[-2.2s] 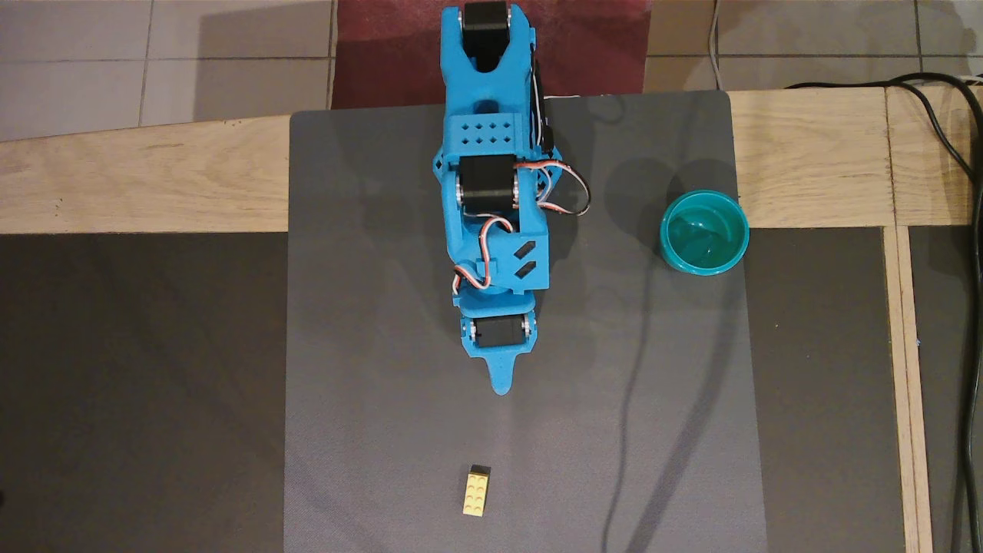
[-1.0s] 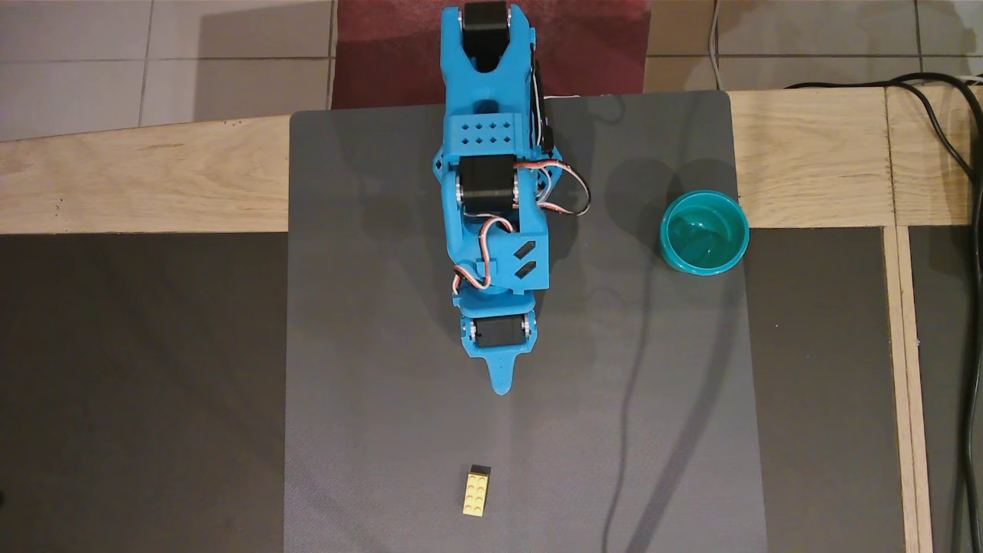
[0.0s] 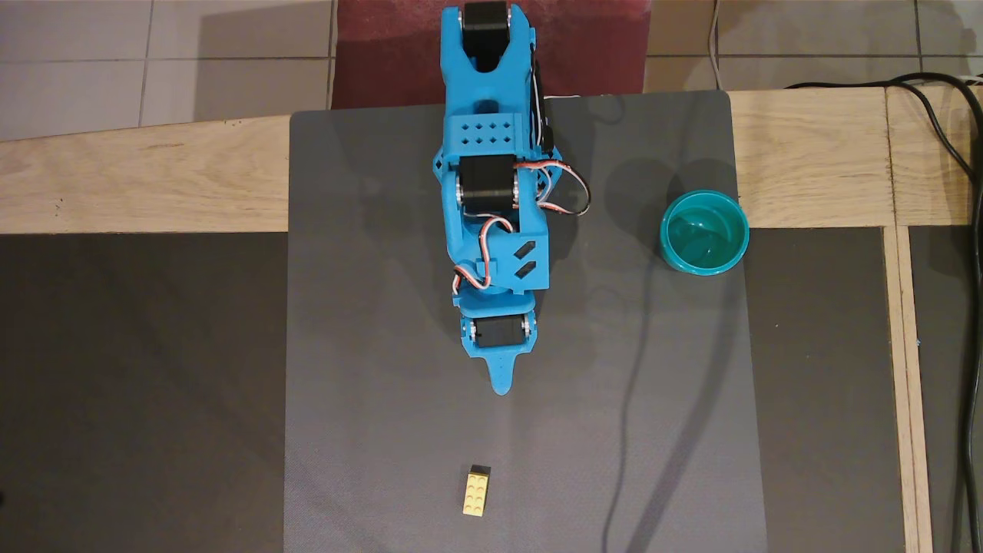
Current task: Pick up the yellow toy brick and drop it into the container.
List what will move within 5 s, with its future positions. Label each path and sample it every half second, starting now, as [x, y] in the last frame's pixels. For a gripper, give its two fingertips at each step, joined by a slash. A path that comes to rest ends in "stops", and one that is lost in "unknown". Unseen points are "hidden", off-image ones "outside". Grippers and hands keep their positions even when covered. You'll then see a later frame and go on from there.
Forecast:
blue robot gripper: [501, 386]/[502, 392] [501, 387]/[503, 394] [502, 391]/[504, 397] [498, 406]/[501, 412] [487, 442]/[492, 447] [476, 479]/[484, 482] [472, 503]/[483, 506] [469, 491]/[480, 492] [473, 484]/[484, 486] [474, 491]/[504, 495] [463, 494]/[525, 499]

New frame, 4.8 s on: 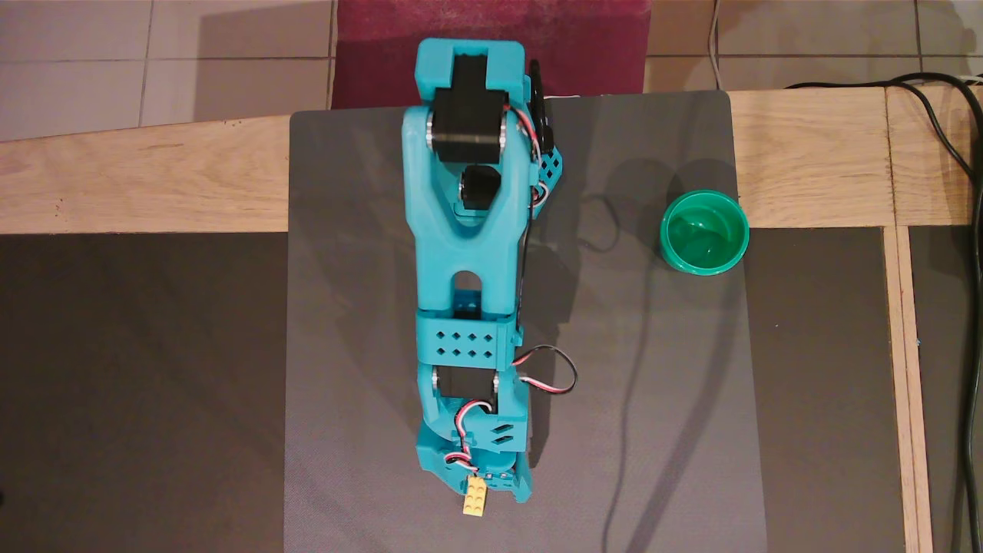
yellow toy brick: [476, 493] [476, 493] [476, 493] [476, 493] [476, 493] [476, 493] [476, 493] [476, 493] [445, 493] [496, 508] [620, 472]
blue robot gripper: [465, 493]/[522, 499] [460, 494]/[530, 498] [452, 496]/[527, 500] [443, 497]/[522, 502] [442, 500]/[521, 504] [444, 502]/[522, 505] [438, 499]/[515, 503] [428, 493]/[505, 499] [433, 495]/[458, 498] [482, 504]/[510, 512] [604, 469]/[637, 470]

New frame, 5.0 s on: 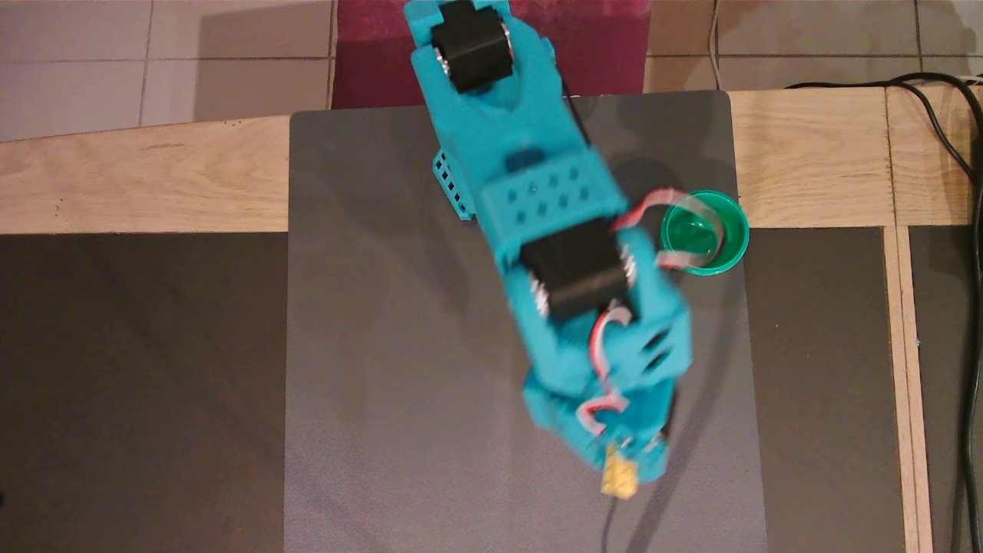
yellow toy brick: [620, 472] [714, 309] [736, 220] [713, 221] [713, 223] [706, 231] [700, 239] stops
blue robot gripper: [604, 469]/[637, 470] [696, 312]/[733, 304] [719, 223]/[753, 215] [697, 223]/[728, 218] [697, 224]/[728, 220] [688, 233]/[739, 232] [680, 241]/[749, 244] [619, 328]/[654, 335] [483, 360]/[486, 368] [483, 369]/[483, 377] [493, 372]/[494, 378]

